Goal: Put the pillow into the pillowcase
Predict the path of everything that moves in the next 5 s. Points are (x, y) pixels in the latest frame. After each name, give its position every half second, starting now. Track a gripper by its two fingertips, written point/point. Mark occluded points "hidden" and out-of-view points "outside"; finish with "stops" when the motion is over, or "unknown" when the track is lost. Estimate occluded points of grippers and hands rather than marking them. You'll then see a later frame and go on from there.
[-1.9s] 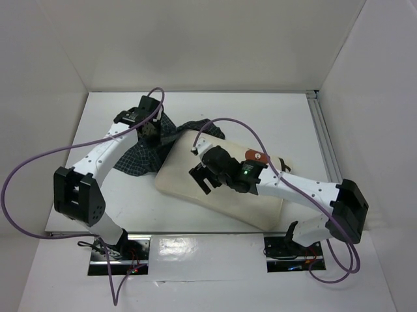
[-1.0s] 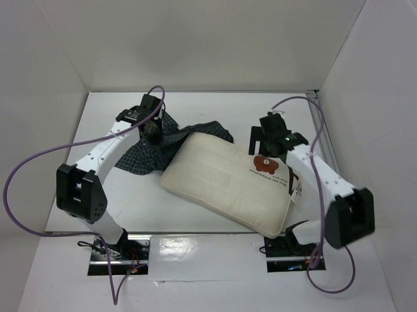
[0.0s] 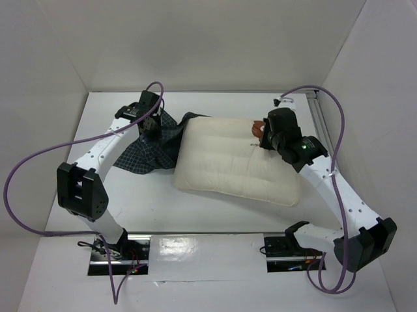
cream pillow with bear print: (238, 159) (238, 161) (237, 162) (237, 164) (237, 167) (238, 173) (224, 165) (224, 153) (225, 143) (219, 134) (215, 129)
dark plaid pillowcase: (156, 141) (155, 142) (154, 144) (155, 146) (157, 150) (157, 150) (152, 150) (150, 146) (148, 143) (140, 138) (135, 135)
robot's left gripper: (157, 141)/(157, 141) (165, 140)/(165, 140) (165, 138)/(165, 138) (154, 142)/(154, 142) (162, 146)/(162, 146) (160, 141)/(160, 141) (160, 150)/(160, 150) (162, 145)/(162, 145) (162, 158)/(162, 158) (153, 136)/(174, 135) (152, 171)/(171, 164)
robot's right gripper: (263, 138)/(263, 138) (228, 142)/(250, 138) (191, 170)/(191, 170) (219, 159)/(219, 159) (215, 171)/(215, 171) (207, 181)/(207, 181) (187, 159)/(187, 159) (191, 155)/(191, 155) (189, 148)/(189, 148) (174, 143)/(188, 142) (228, 128)/(248, 130)

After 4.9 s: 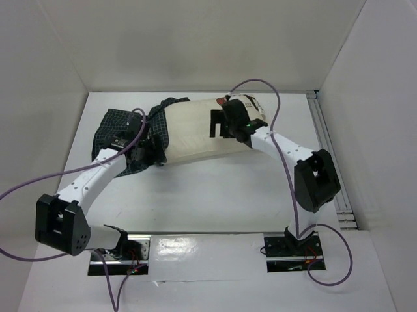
cream pillow with bear print: (214, 129) (216, 128) (213, 147) (217, 153) (219, 154) (224, 142) (227, 137) (228, 137) (232, 125) (231, 142) (225, 127)
dark plaid pillowcase: (135, 135) (135, 135) (146, 138) (152, 140) (156, 139) (158, 135) (159, 135) (159, 135) (160, 135) (164, 141) (159, 149)
robot's left gripper: (146, 167)/(166, 161) (160, 161)/(175, 155) (160, 146)/(160, 146) (162, 144)/(162, 144) (163, 140)/(163, 140) (145, 139)/(159, 136) (164, 167)/(174, 161) (167, 157)/(177, 149) (177, 141)/(177, 141) (180, 153)/(180, 153) (175, 172)/(175, 172)
robot's right gripper: (213, 131)/(233, 132) (249, 130)/(259, 132) (254, 156)/(254, 156) (230, 157)/(253, 154) (186, 162)/(193, 156) (209, 125)/(209, 125) (210, 126)/(210, 126) (212, 125)/(212, 125) (216, 119)/(216, 119) (218, 127)/(218, 127) (231, 106)/(231, 106)

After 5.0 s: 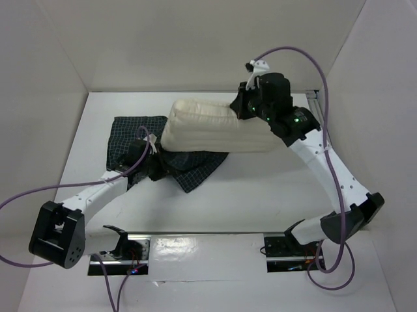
cream pillow with bear print: (225, 127) (233, 168) (243, 144) (240, 156) (236, 171) (242, 172) (255, 175) stops
dark plaid pillowcase: (159, 150) (161, 147) (162, 150) (157, 152) (153, 154) (154, 157) (159, 162) stops
robot's left gripper: (175, 172)/(175, 172) (173, 179)/(173, 179) (174, 180)/(174, 180) (173, 185)/(173, 185) (151, 159)/(164, 154) (146, 159)/(160, 159) (165, 154)/(180, 162) (173, 165)/(184, 175) (168, 170)/(177, 179) (166, 174)/(166, 174) (169, 143)/(169, 143)
robot's right gripper: (231, 105)/(231, 105) (228, 175)/(228, 175) (246, 105)/(246, 105) (214, 193)/(227, 188) (185, 144)/(205, 139) (200, 152)/(200, 152) (216, 156)/(216, 156) (217, 154)/(217, 154) (218, 154)/(218, 154) (219, 153)/(219, 153) (215, 157)/(215, 157)

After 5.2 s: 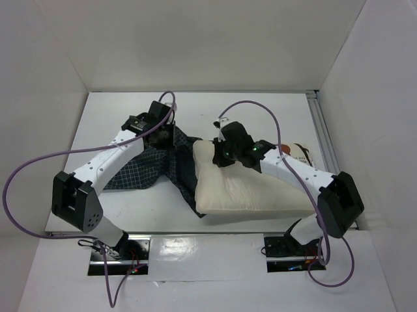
cream pillow with bear print: (255, 178) (253, 188) (240, 180) (233, 170) (233, 166) (236, 166) (236, 166) (235, 166) (228, 168) (218, 172) (218, 172)
dark plaid pillowcase: (158, 162) (159, 159) (156, 160) (158, 162) (159, 164) (156, 171) (159, 170) (159, 170) (165, 159) (178, 137) (178, 137)
robot's left gripper: (172, 147)/(172, 147) (171, 146)/(171, 146) (170, 160)/(170, 160) (170, 164)/(170, 164) (174, 172)/(174, 172) (174, 165)/(183, 167) (185, 142)/(197, 144) (184, 143)/(185, 143) (221, 143)/(221, 143) (210, 135)/(228, 140) (145, 161)/(162, 153)
robot's right gripper: (214, 161)/(214, 161) (210, 181)/(210, 181) (195, 163)/(195, 163) (195, 145)/(195, 145) (197, 145)/(197, 145) (202, 139)/(219, 142) (270, 147)/(289, 156) (266, 154)/(282, 161) (257, 164)/(257, 164) (252, 173)/(271, 180) (192, 171)/(210, 160)

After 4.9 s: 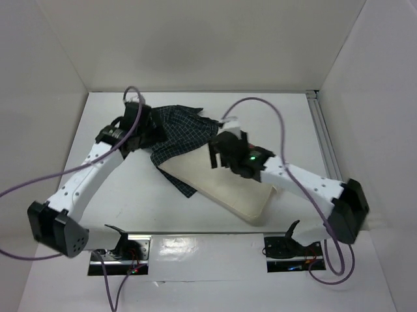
cream pillow with bear print: (218, 173) (221, 171) (224, 168) (223, 167) (219, 165) (214, 164) (210, 159) (212, 155) (215, 139) (221, 166) (222, 167)
dark plaid pillowcase: (179, 137) (176, 135) (173, 132) (169, 133) (164, 135) (159, 138) (150, 138) (149, 141) (166, 134) (159, 142) (158, 142)
robot's left gripper: (147, 142)/(166, 136) (142, 178)/(155, 166) (157, 179)/(170, 170) (165, 165)/(176, 159) (176, 158)/(176, 158) (179, 174)/(179, 174) (177, 174)/(177, 174) (184, 176)/(184, 176) (190, 159)/(190, 159) (170, 178)/(181, 178) (175, 148)/(193, 148)
robot's right gripper: (215, 157)/(237, 153) (184, 169)/(187, 166) (195, 144)/(195, 144) (195, 149)/(195, 149) (194, 149)/(194, 149) (184, 153)/(184, 153) (180, 147)/(180, 147) (182, 145)/(182, 145) (185, 122)/(185, 122) (177, 160)/(191, 157) (249, 140)/(268, 147)

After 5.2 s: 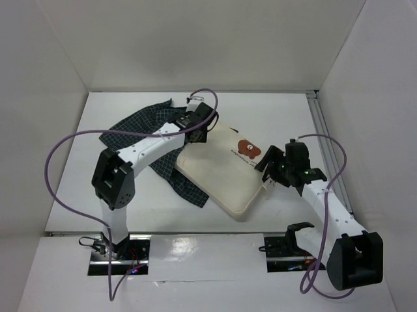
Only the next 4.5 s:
cream pillow with bear print: (222, 167) (222, 167) (219, 165) (210, 162) (195, 164) (180, 167) (167, 169) (160, 170) (163, 160) (167, 149)
dark plaid pillowcase: (158, 142) (158, 142) (159, 141) (170, 104) (168, 110) (170, 116) (175, 117) (177, 118) (180, 114) (184, 111)
robot's left gripper: (179, 135)/(196, 136) (186, 132)/(193, 134) (196, 135)/(196, 135) (222, 126)/(222, 126) (197, 138)/(211, 140) (186, 134)/(205, 137) (179, 154)/(199, 157) (170, 170)/(190, 178) (177, 164)/(177, 164) (177, 139)/(177, 139)
robot's right gripper: (255, 167)/(272, 177) (249, 172)/(264, 183) (246, 172)/(246, 172) (233, 172)/(233, 172) (194, 206)/(211, 202) (230, 170)/(243, 173) (192, 190)/(204, 188) (227, 164)/(242, 167) (218, 153)/(234, 154) (209, 143)/(226, 140)

